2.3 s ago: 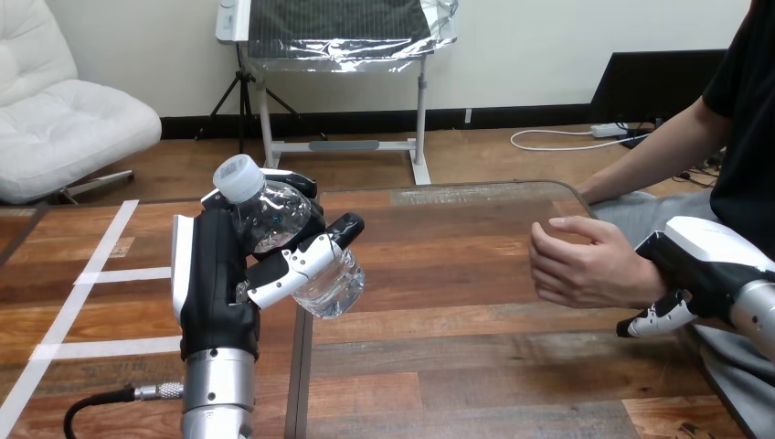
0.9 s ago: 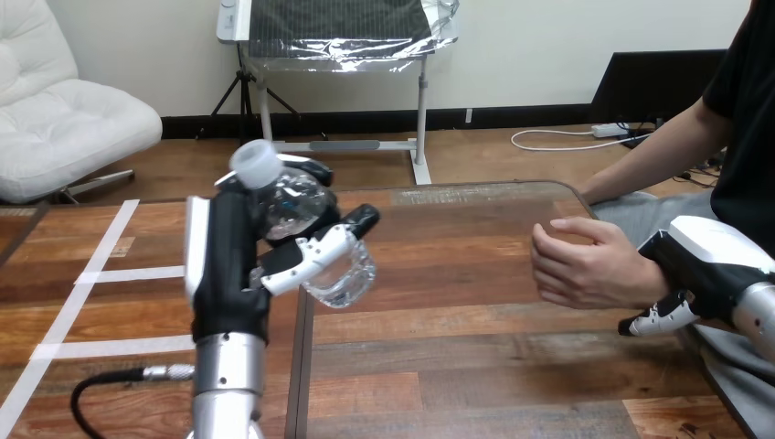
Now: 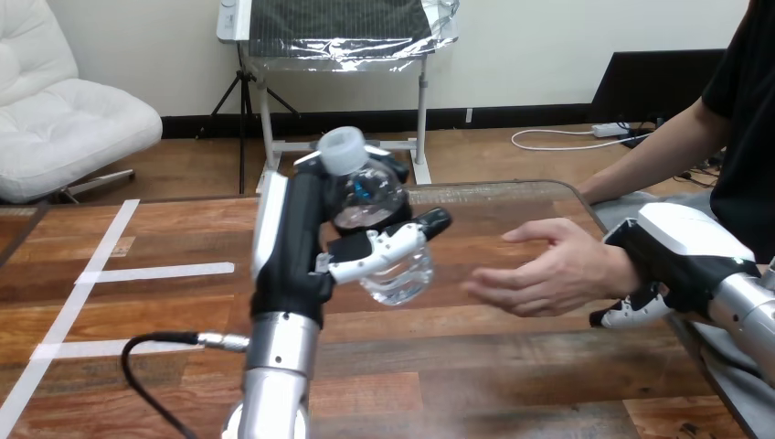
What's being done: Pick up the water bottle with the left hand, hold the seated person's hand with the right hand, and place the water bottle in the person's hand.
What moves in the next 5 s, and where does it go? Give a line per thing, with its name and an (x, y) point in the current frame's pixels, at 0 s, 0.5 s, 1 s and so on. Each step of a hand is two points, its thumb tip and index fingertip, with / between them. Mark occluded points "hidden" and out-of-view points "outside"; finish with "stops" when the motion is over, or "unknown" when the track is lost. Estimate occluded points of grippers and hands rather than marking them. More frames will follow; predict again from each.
clear plastic water bottle: (377, 219) (404, 211) (411, 207) (416, 208) (427, 211) (435, 212) (443, 210) (448, 211) (452, 213) (457, 214) (463, 213)
left robot hand: (446, 217)/(403, 171) (477, 212)/(438, 164) (486, 210)/(448, 159) (491, 211)/(454, 161) (501, 215)/(465, 164) (509, 217)/(474, 165) (518, 215)/(483, 163) (524, 216)/(489, 164) (528, 217)/(492, 166) (533, 218)/(497, 167) (540, 217)/(503, 166)
right robot hand: (593, 319)/(602, 246) (578, 314)/(585, 238) (568, 309)/(575, 232) (558, 304)/(565, 226) (547, 300)/(554, 221) (539, 298)/(544, 218) (533, 299)/(536, 216) (533, 301)/(535, 217) (536, 304)/(538, 218) stops
person's left hand: (504, 236)/(466, 274) (480, 236)/(463, 297) (467, 230)/(463, 303) (473, 216)/(452, 301) (467, 210)/(442, 303) (470, 211)/(444, 303) (473, 216)/(438, 294) (476, 219)/(435, 288) (477, 222)/(434, 282) (479, 223)/(434, 277) (482, 223)/(439, 276)

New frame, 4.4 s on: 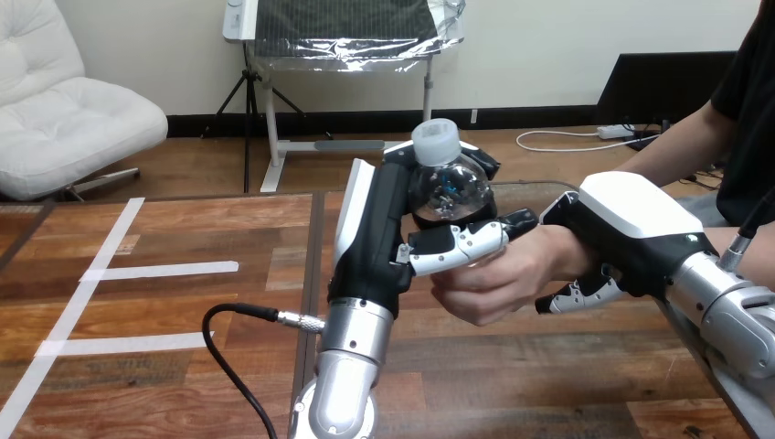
clear plastic water bottle: (455, 215) (461, 213) (467, 212) (478, 213) (492, 216) (508, 220) (516, 225) (514, 240) (504, 251) (497, 242) (495, 223)
left robot hand: (532, 218)/(495, 167) (538, 217)/(502, 166) (545, 216)/(509, 165) (557, 225)/(522, 155) (582, 227)/(529, 130) (600, 217)/(519, 93) (602, 206)/(513, 78) (601, 203)/(513, 77) (600, 203)/(512, 75) (600, 200)/(511, 71) (601, 193)/(510, 61)
right robot hand: (539, 306)/(540, 219) (541, 304)/(543, 218) (542, 303)/(546, 217) (557, 306)/(555, 213) (566, 310)/(550, 212) (569, 316)/(550, 205) (572, 321)/(556, 199) (572, 323)/(551, 202) (571, 322)/(543, 206) (571, 316)/(546, 198) (574, 302)/(557, 177)
person's left hand: (478, 223)/(434, 278) (481, 223)/(438, 277) (484, 223)/(442, 275) (495, 221)/(445, 278) (505, 224)/(452, 278) (516, 229)/(462, 278) (527, 233)/(471, 278) (526, 245)/(474, 287) (514, 256)/(472, 295) (509, 250)/(472, 285) (509, 236)/(477, 269)

